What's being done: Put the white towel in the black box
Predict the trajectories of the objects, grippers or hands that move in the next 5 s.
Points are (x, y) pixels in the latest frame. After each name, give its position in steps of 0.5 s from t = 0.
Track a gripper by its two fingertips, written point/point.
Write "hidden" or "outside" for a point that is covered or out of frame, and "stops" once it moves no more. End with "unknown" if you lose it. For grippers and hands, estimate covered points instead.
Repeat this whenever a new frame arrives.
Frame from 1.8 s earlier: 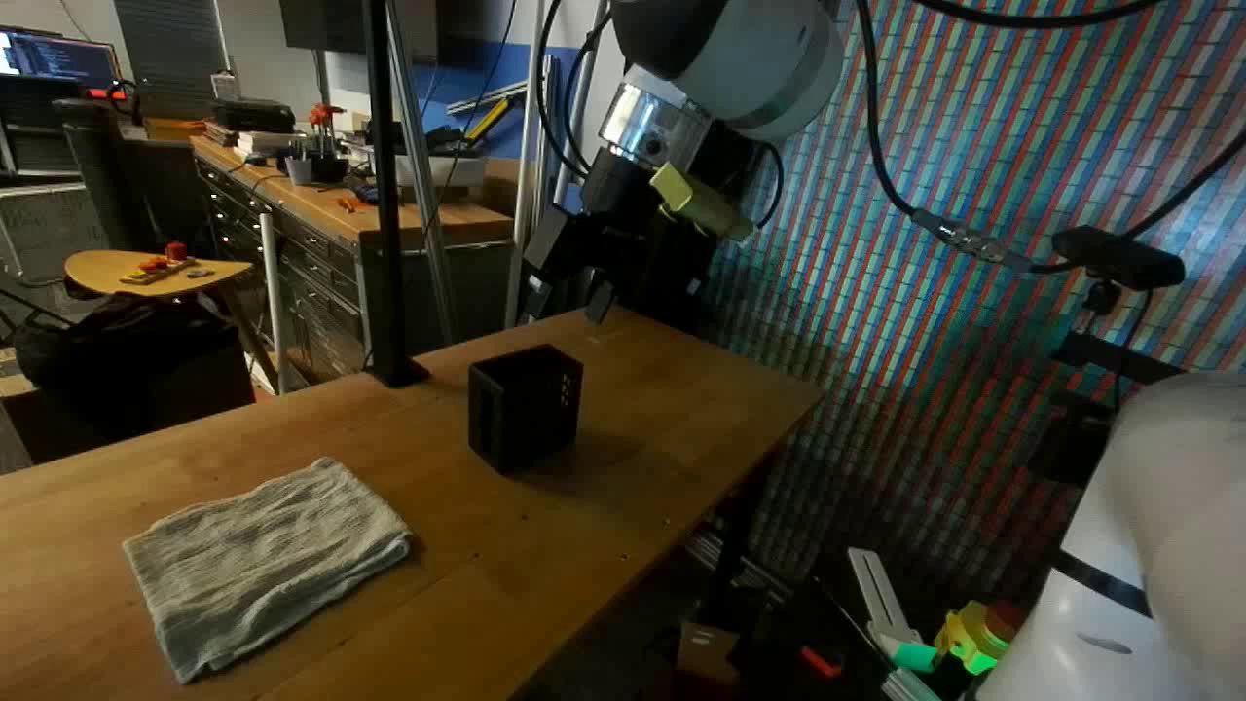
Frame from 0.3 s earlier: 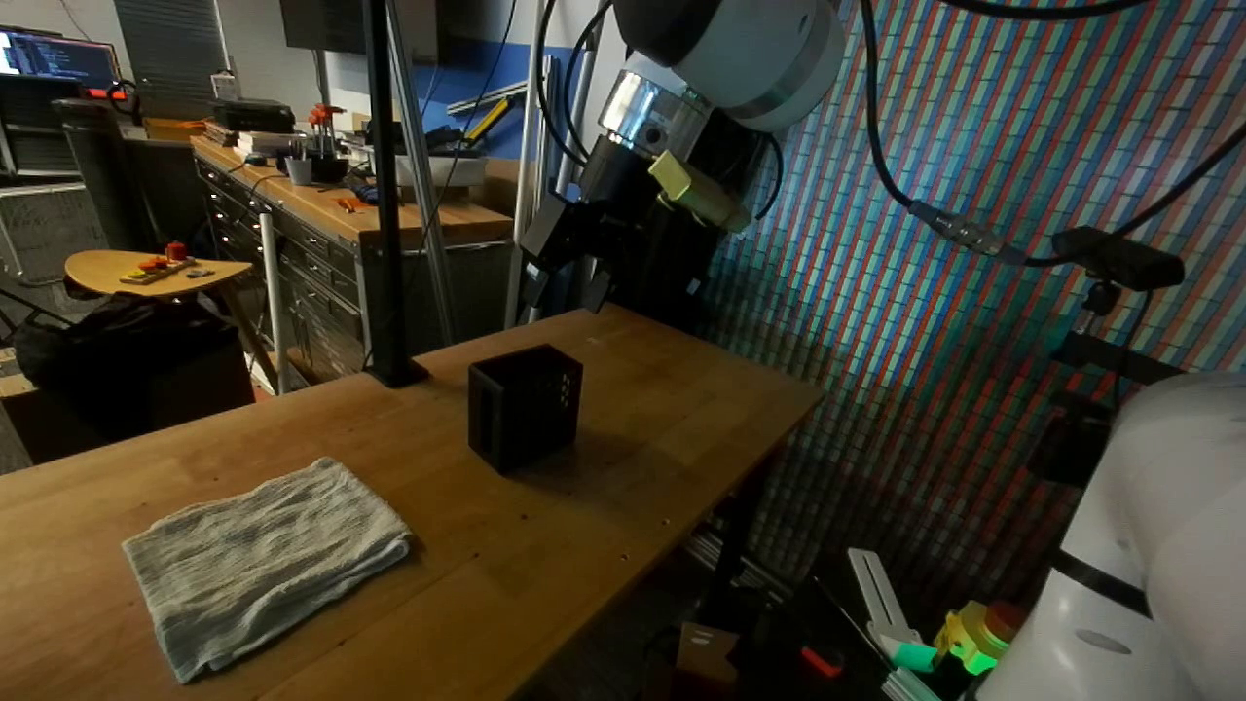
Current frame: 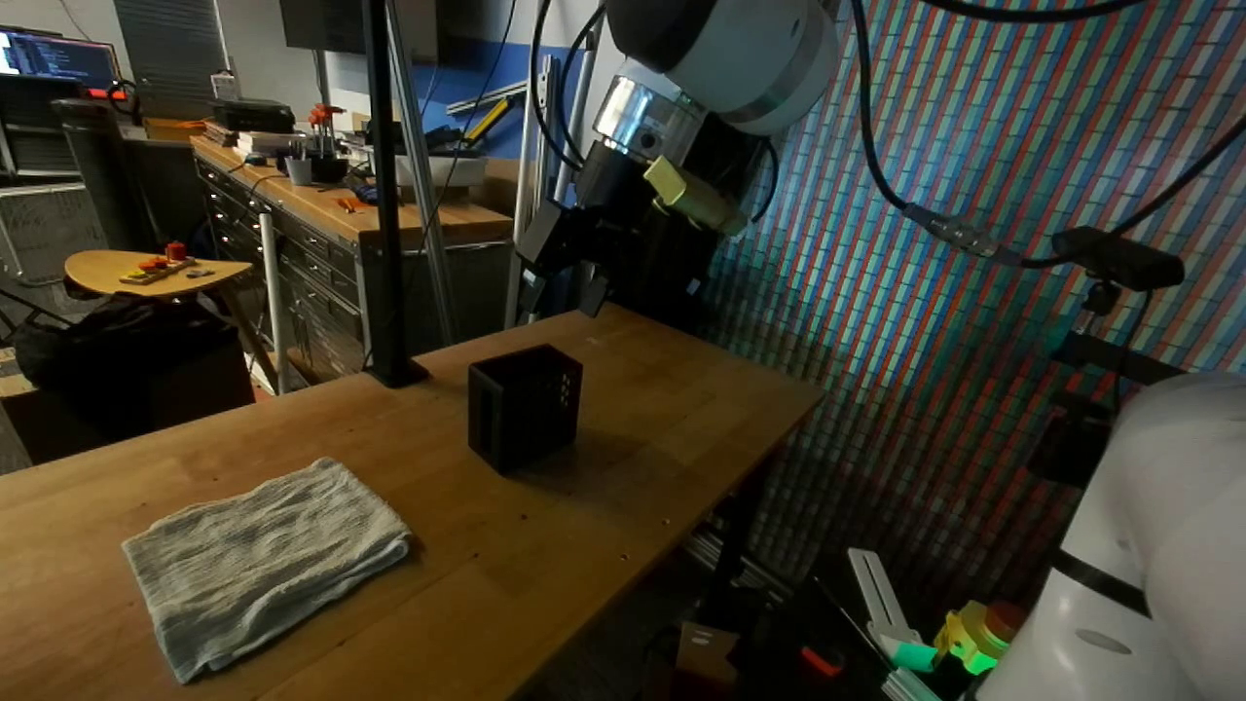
white towel: (265, 561) (265, 561) (265, 561) (265, 561) (265, 561) (265, 561) (265, 561) (262, 562) (254, 565) (267, 548) (357, 449)
gripper: (587, 313)/(532, 310) (529, 318)/(470, 325) (451, 323)/(391, 342) (379, 346)/(318, 373) (331, 399)/(268, 436) (299, 448)/(245, 502) (301, 474)/(256, 531) (295, 507)/(250, 566) (281, 531)/(244, 574) (265, 535)/(255, 546) (341, 421)/(333, 428)

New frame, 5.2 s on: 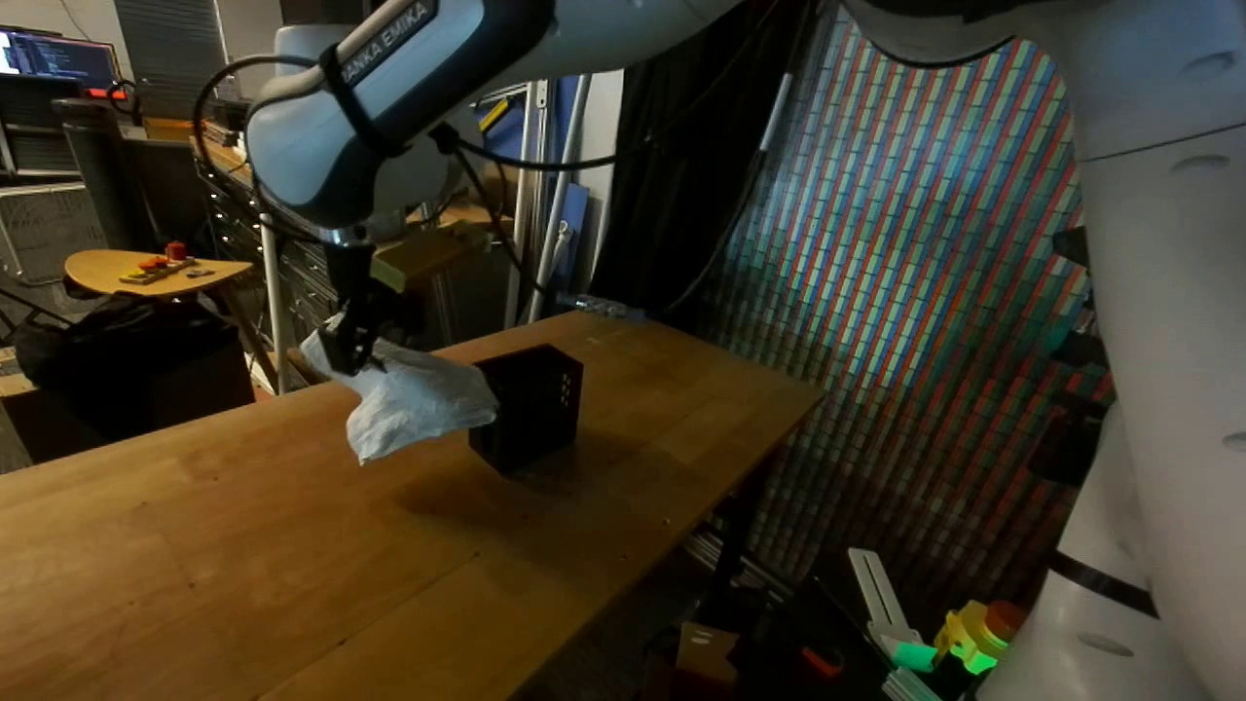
white towel: (405, 395) (454, 381) (502, 366) (522, 369) (523, 374) (522, 377) (521, 377) stops
gripper: (394, 371)/(386, 377) (492, 324)/(483, 328) (527, 326)/(519, 330) (535, 357)/(527, 361) (533, 376)/(526, 381) (530, 385)/(522, 389) (530, 387)/(522, 391) (542, 364)/(517, 378) (552, 342)/(510, 368) (559, 331)/(518, 357) (559, 299)/(520, 322)

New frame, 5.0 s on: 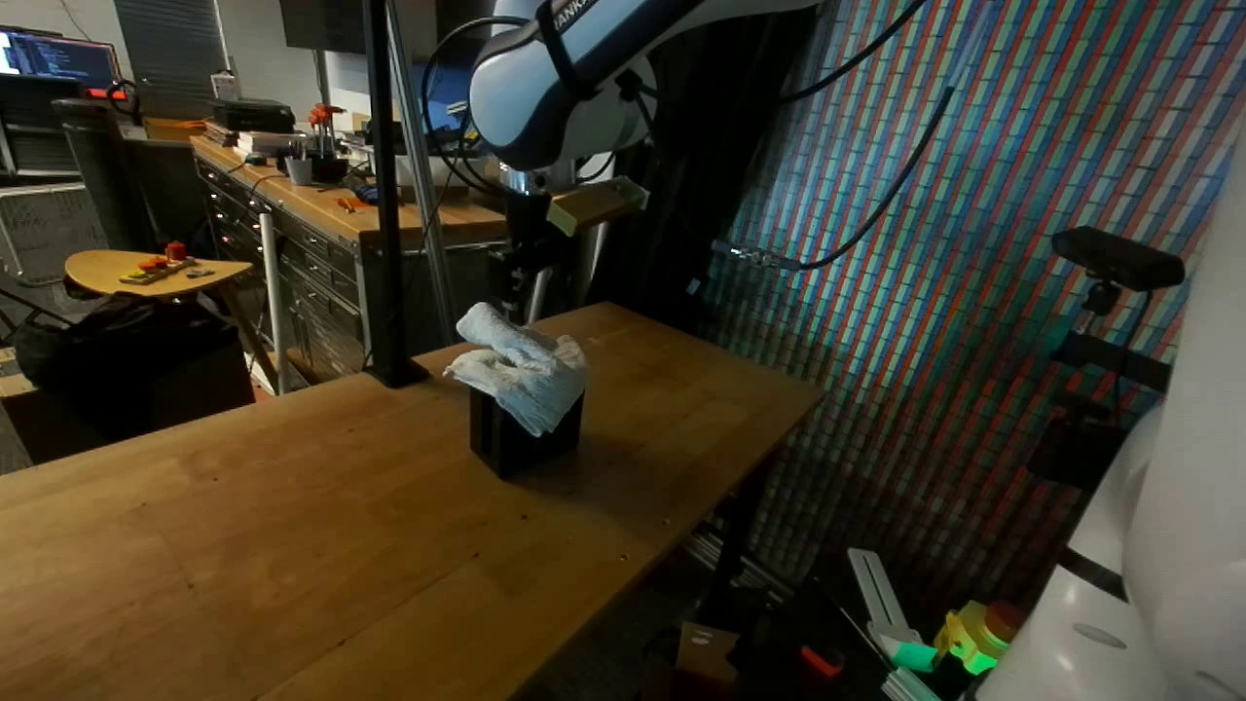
gripper: (559, 299)/(520, 322) (536, 317)/(520, 326) (529, 339)/(529, 340) (527, 364)/(527, 364) (529, 395)/(529, 395) (528, 404)/(528, 405) (535, 393)/(534, 394) (551, 346)/(551, 346) (541, 307)/(541, 308) (517, 287)/(516, 287) (510, 300)/(510, 300)

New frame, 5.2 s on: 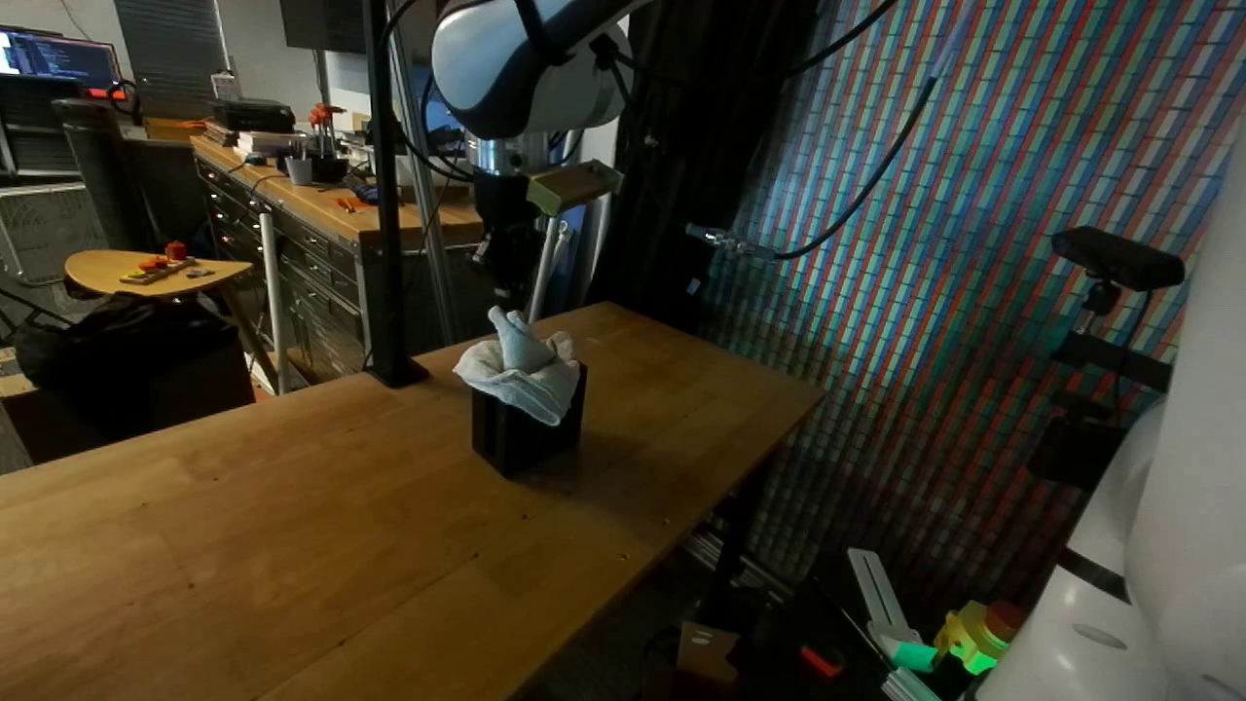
white towel: (518, 370) (518, 372) (520, 376) (521, 376) (522, 376) (522, 374) (508, 376) (500, 379) (489, 383) (468, 386) (460, 388)
black box: (528, 411) (528, 411) (528, 411) (528, 410) (530, 409) (528, 407) (515, 412) (508, 416) (496, 421) (478, 425) (469, 428)
gripper: (512, 310)/(512, 311) (519, 333)/(519, 333) (534, 355)/(534, 356) (552, 361)/(552, 361) (551, 368)/(551, 368) (548, 371)/(548, 372) (531, 376)/(530, 376) (532, 372)/(532, 372) (522, 376)/(522, 376) (498, 376)/(497, 376) (485, 366)/(484, 366)

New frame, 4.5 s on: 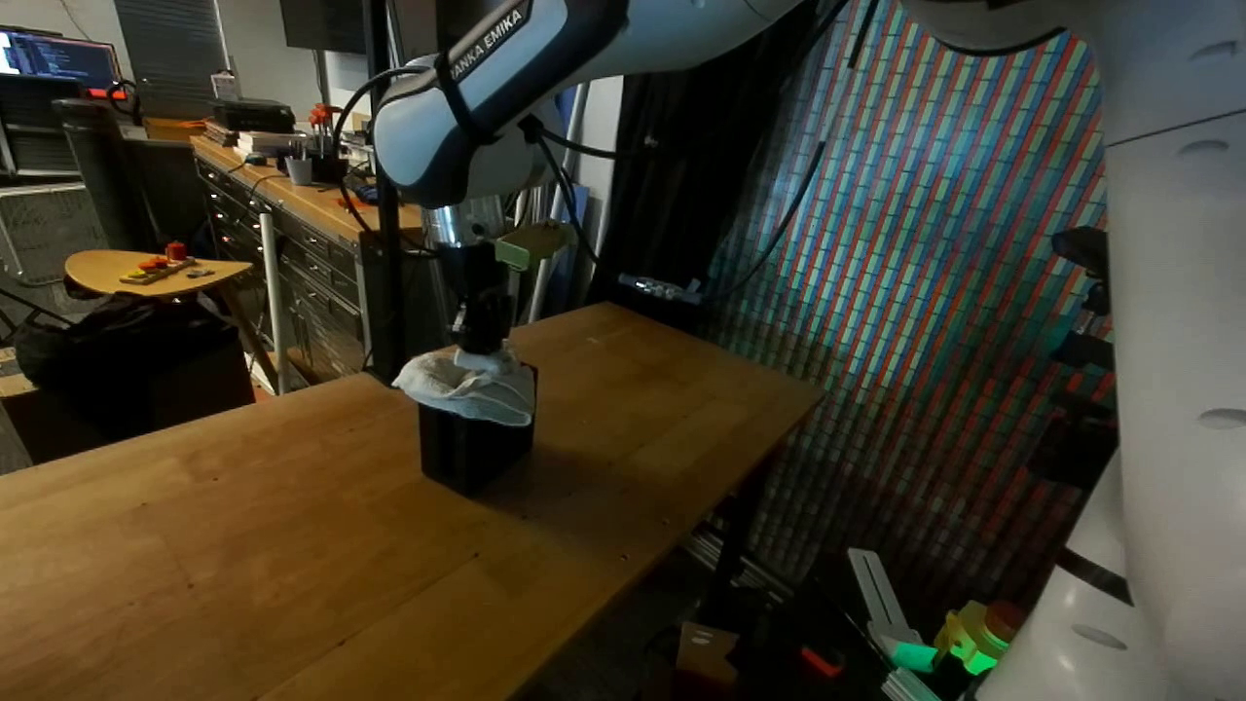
white towel: (467, 386) (460, 388) (453, 390) (446, 398) (440, 409) (458, 407) (475, 406) (489, 405) stops
black box: (477, 425) (469, 429) (461, 433) (454, 437) (450, 440) (468, 436) (486, 433) (500, 430) stops
gripper: (497, 375)/(497, 375) (484, 366)/(483, 367) (472, 374)/(471, 375) (463, 402)/(461, 403) (458, 440)/(457, 440) (488, 437)/(486, 438) (508, 390)/(503, 392) (488, 337)/(486, 338) (447, 336)/(446, 337) (415, 348)/(414, 349) (415, 362)/(413, 364)

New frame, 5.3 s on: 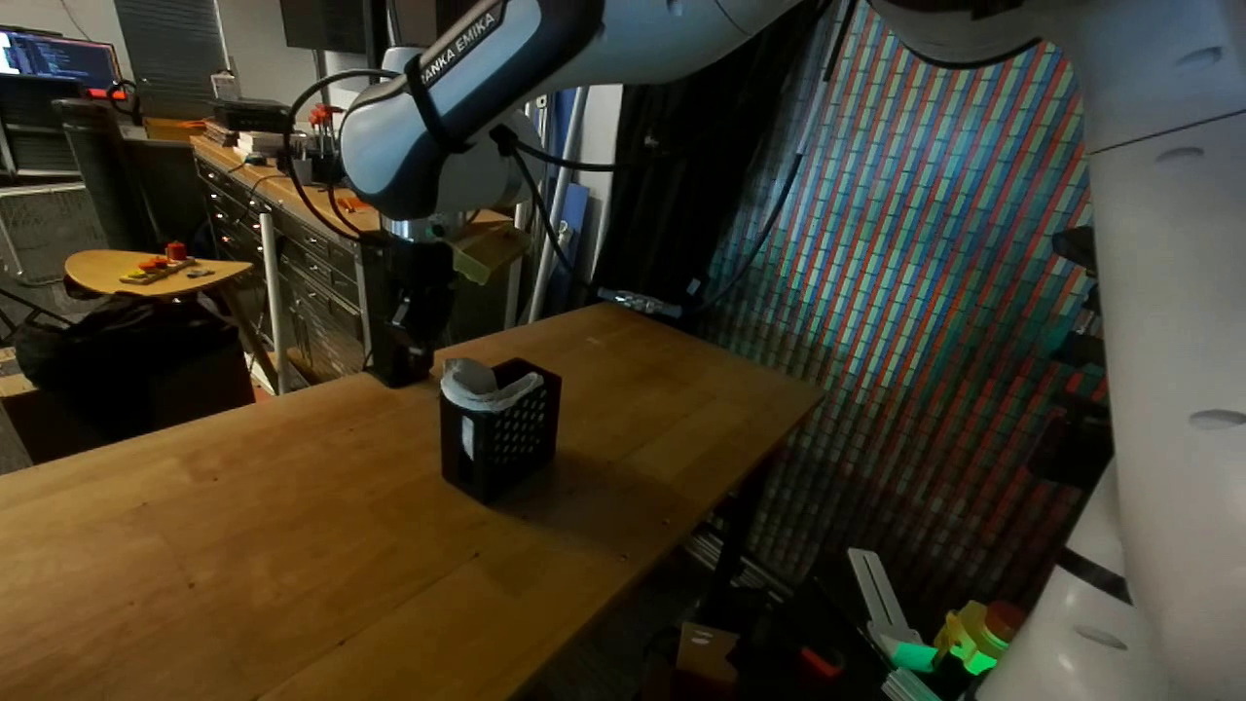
gripper: (426, 365)/(425, 366) (434, 370)/(433, 371) (437, 381)/(435, 382) (445, 364)/(444, 365) (457, 364)/(456, 365) (458, 372)/(457, 373) (457, 370)/(456, 371) (456, 363)/(454, 364) (451, 359)/(450, 360) (446, 363)/(445, 364) (449, 370)/(448, 371)

